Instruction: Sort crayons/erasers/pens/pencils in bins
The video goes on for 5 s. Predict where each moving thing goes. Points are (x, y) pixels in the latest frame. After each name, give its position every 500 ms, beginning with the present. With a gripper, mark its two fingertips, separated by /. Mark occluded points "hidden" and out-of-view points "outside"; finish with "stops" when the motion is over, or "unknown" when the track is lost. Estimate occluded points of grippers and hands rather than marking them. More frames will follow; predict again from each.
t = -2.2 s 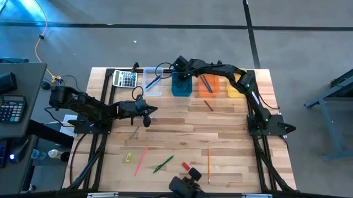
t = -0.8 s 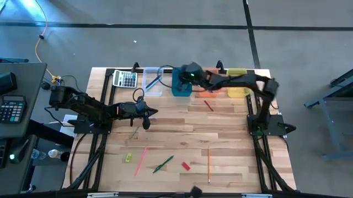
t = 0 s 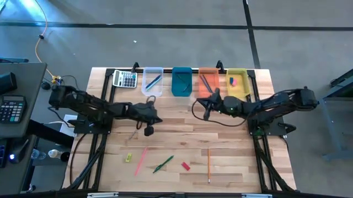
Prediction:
dark blue pen: hidden hidden (146, 118) (146, 118) hidden (153, 81) stops
robot's left gripper: (162, 121)/(162, 121) (151, 117)/(151, 118) (148, 114)/(148, 119) (148, 117)/(148, 118) (153, 99)/(153, 99) (156, 74)/(156, 74) (154, 78)/(154, 78) (153, 77)/(155, 78) (156, 79)/(157, 80) (155, 105)/(155, 105) (139, 124)/(140, 126)

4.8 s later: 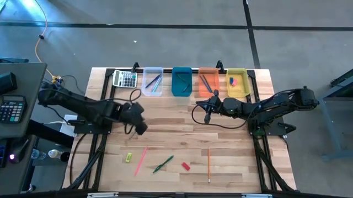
gray crayon: (134, 133) hidden hidden hidden hidden hidden (172, 84) (184, 77) hidden (186, 86) (186, 86)
robot's left gripper: (144, 119)/(144, 119) (133, 128)/(136, 131) (133, 130)/(135, 133) (135, 132)/(135, 132) (142, 128)/(142, 129) (162, 103)/(163, 103) (171, 81)/(172, 81) (185, 75)/(185, 75) (182, 78)/(182, 78) (181, 78)/(182, 80) (178, 87)/(178, 87)

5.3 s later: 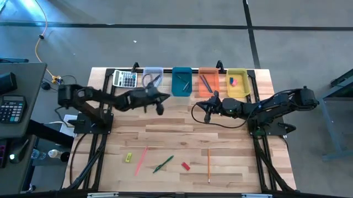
orange pencil: (209, 166) (209, 166) (209, 166) (209, 166) (209, 166) (208, 137) (207, 109) (208, 79) (210, 74) (210, 77) (210, 78)
robot's left gripper: (170, 95)/(170, 95) (157, 100)/(157, 100) stops
robot's right gripper: (196, 103)/(196, 103) (197, 109)/(197, 109) (205, 136)/(205, 136) (205, 153)/(211, 152) (207, 154)/(209, 154) (208, 148)/(208, 148) (204, 112)/(204, 112) (202, 66)/(202, 66) stops

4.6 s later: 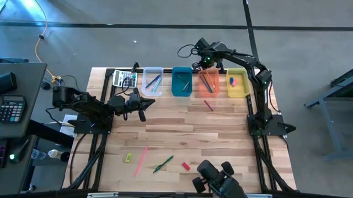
robot's left gripper: (155, 100)/(155, 100) (155, 100)/(155, 100) (155, 100)/(155, 100) (155, 100)/(155, 100) (155, 101)/(155, 101) (156, 103)/(156, 103) (162, 113)/(162, 113) (157, 131)/(157, 131) (135, 146)/(135, 147) (125, 151)/(129, 155) (127, 154)/(133, 159)
robot's right gripper: (204, 68)/(204, 68) (204, 68)/(204, 68) (204, 72)/(205, 72) (203, 73)/(206, 71) (201, 74)/(201, 74) (200, 88)/(200, 88) (200, 100)/(200, 100) (200, 99)/(200, 99) (200, 99)/(200, 99) (200, 99)/(200, 99) (199, 104)/(199, 104)

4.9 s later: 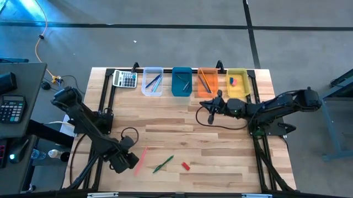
yellow-green eraser: hidden hidden (129, 157) (131, 152) (144, 139) (159, 125) (169, 115) (171, 110) (173, 110) (174, 109) (178, 104)
robot's left gripper: (127, 152)/(133, 157) (124, 156)/(128, 160) (125, 158)/(126, 160) (127, 153)/(128, 155) (150, 132)/(150, 134) (165, 121)/(166, 123) (169, 113)/(170, 115) (172, 111)/(173, 113) (174, 110)/(175, 112) (175, 111)/(176, 113) (171, 113)/(173, 120)
robot's right gripper: (199, 103)/(199, 103) (199, 105)/(199, 105) (199, 105)/(199, 105) (199, 105)/(199, 105) (197, 106)/(197, 106) (184, 104)/(185, 103) (173, 109)/(176, 105) (172, 109)/(175, 104) (172, 109)/(175, 104) (173, 107)/(173, 107) (173, 103)/(174, 103)

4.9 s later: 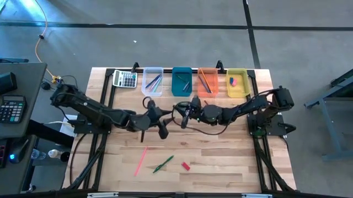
yellow-green eraser: (174, 107) (192, 90) hidden hidden hidden hidden (234, 80) stops
robot's left gripper: (172, 112)/(175, 117) (163, 118)/(164, 124) (157, 116)/(157, 118) stops
robot's right gripper: (173, 105)/(174, 105) (182, 90)/(183, 90) (222, 75)/(222, 75) (235, 77)/(235, 77) (233, 78)/(234, 78) (232, 78)/(235, 76) (224, 79)/(224, 79) (206, 81)/(207, 80) (202, 78)/(206, 76) (204, 80)/(205, 79) (206, 78)/(206, 78)

